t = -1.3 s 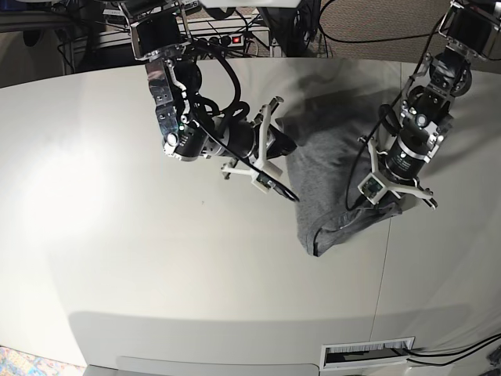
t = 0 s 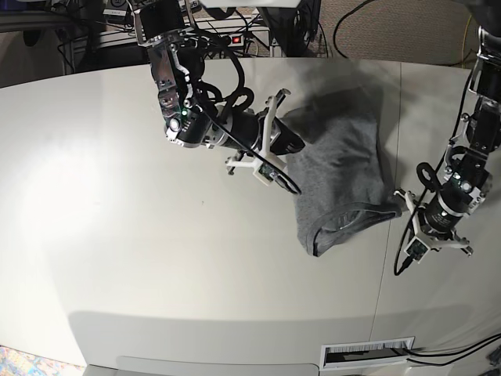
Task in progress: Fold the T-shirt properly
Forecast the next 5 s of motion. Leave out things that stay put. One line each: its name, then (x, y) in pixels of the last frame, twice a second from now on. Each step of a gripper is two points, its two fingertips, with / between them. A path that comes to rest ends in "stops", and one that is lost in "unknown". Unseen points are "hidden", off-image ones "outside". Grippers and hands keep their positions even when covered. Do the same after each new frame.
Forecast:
grey T-shirt: (341, 173) (341, 173) (344, 179) (343, 179) (343, 179) (344, 181) (349, 188) (354, 195) (374, 197) (377, 193) (377, 192)
robot's left gripper: (412, 255)/(411, 254) (378, 210)/(377, 209) (397, 248)/(396, 247) (398, 245)/(397, 244) (388, 222)/(387, 221) (364, 181)/(363, 180) (325, 189)/(324, 188) (348, 205)/(347, 204) (371, 209)/(370, 209) (338, 208)/(337, 207) (362, 183)/(361, 182)
robot's right gripper: (296, 137)/(295, 138) (297, 140)/(297, 140) (299, 134)/(298, 134) (296, 139)/(296, 140) (295, 160)/(295, 161) (280, 163)/(280, 163) (265, 172)/(265, 172) (262, 170)/(262, 171) (262, 170)/(262, 171) (259, 175)/(258, 175) (212, 180)/(212, 181)

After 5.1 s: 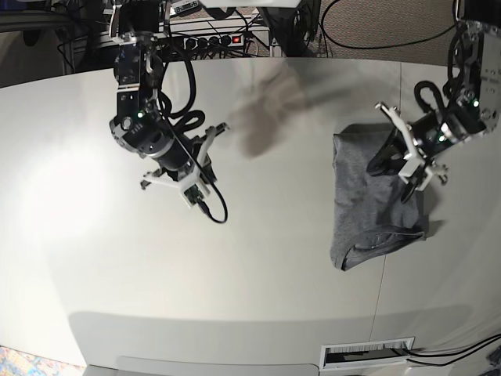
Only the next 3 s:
robot's left gripper: (374, 174)/(373, 173) (432, 129)/(431, 129) (431, 66)/(430, 66) (429, 20)/(428, 19) outside outside (325, 6)/(324, 6)
robot's right gripper: (206, 170)/(205, 170) (177, 122)/(177, 123) (153, 65)/(152, 66) (159, 2)/(159, 3) outside outside (207, 5)/(207, 5)

